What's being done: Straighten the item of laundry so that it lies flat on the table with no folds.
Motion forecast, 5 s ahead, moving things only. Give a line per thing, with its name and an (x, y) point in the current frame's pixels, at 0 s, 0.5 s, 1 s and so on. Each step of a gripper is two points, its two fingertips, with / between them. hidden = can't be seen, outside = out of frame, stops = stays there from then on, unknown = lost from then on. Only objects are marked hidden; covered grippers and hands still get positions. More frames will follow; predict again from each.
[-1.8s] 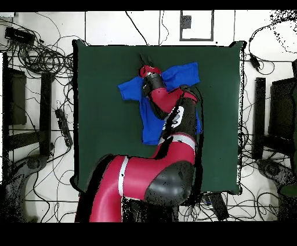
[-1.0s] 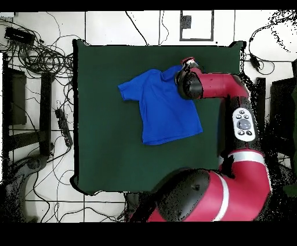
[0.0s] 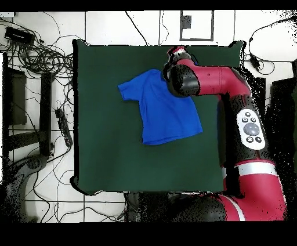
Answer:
gripper: (179, 46)/(183, 55) (162, 47)/(166, 57) (142, 53)/(146, 62) (131, 65)/(134, 74) (133, 95)/(136, 103) (125, 109)/(127, 117) (120, 96)/(121, 104) (119, 95)/(120, 103) (119, 95)/(119, 103) (116, 98)/(116, 106) (110, 100)/(110, 108)

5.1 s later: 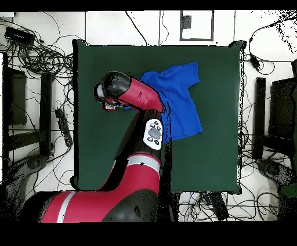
gripper: (109, 99)/(109, 108) (113, 86)/(113, 95) (125, 70)/(126, 80) (124, 73)/(126, 81) (114, 76)/(116, 85) (109, 80)/(111, 89) (115, 80)/(117, 89) (117, 81)/(120, 89) (123, 86)/(126, 94) (124, 77)/(127, 85) (124, 77)/(127, 85)

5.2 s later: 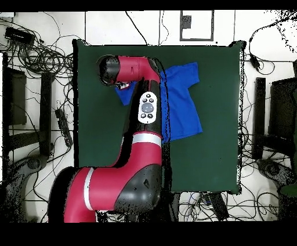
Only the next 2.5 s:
blue t-shirt: (163, 102) (159, 99) (158, 99) (156, 98) (155, 97) (145, 88)
gripper: (124, 77)/(127, 85) (124, 77)/(124, 77) (123, 77)/(123, 77) (123, 75)/(123, 75) (121, 72)/(121, 72) (112, 61)/(112, 61)

